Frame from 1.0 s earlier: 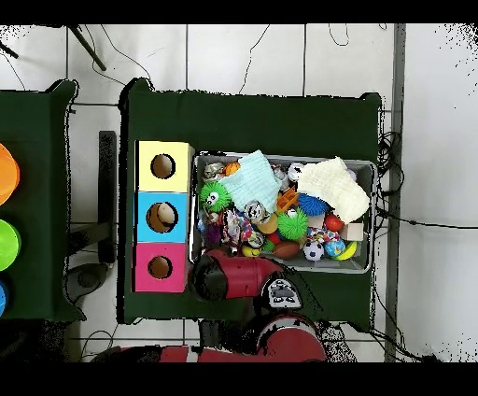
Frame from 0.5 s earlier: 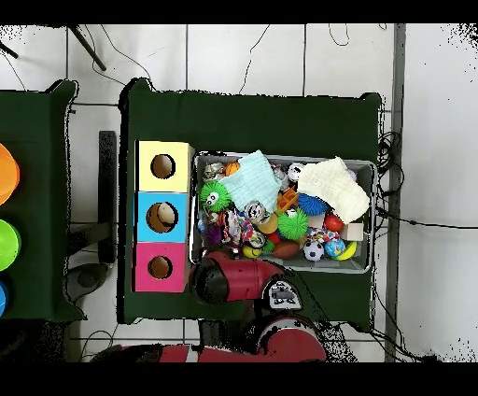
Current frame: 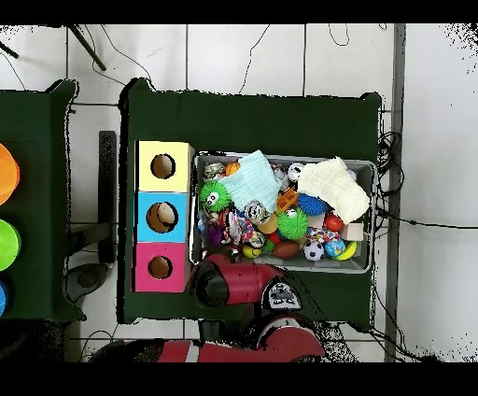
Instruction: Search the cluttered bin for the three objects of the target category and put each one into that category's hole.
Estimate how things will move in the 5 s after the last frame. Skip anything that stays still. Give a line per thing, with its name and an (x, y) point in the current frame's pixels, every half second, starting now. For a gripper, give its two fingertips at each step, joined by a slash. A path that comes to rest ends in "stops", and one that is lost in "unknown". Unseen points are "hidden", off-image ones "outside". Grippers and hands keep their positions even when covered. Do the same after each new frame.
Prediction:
multicolored patterned cloth: (241, 229) (242, 229) (243, 230) (243, 230) (243, 230) (242, 230) hidden hidden (237, 213) (233, 212) (231, 216)
gripper: (218, 245)/(231, 243) (218, 246)/(232, 245) (219, 247)/(233, 245) (220, 245)/(234, 244) (221, 242)/(234, 240) (220, 239)/(233, 238) (218, 236)/(231, 234) (217, 233)/(231, 231) (217, 238)/(231, 236) (215, 243)/(230, 241) (214, 241)/(228, 239)

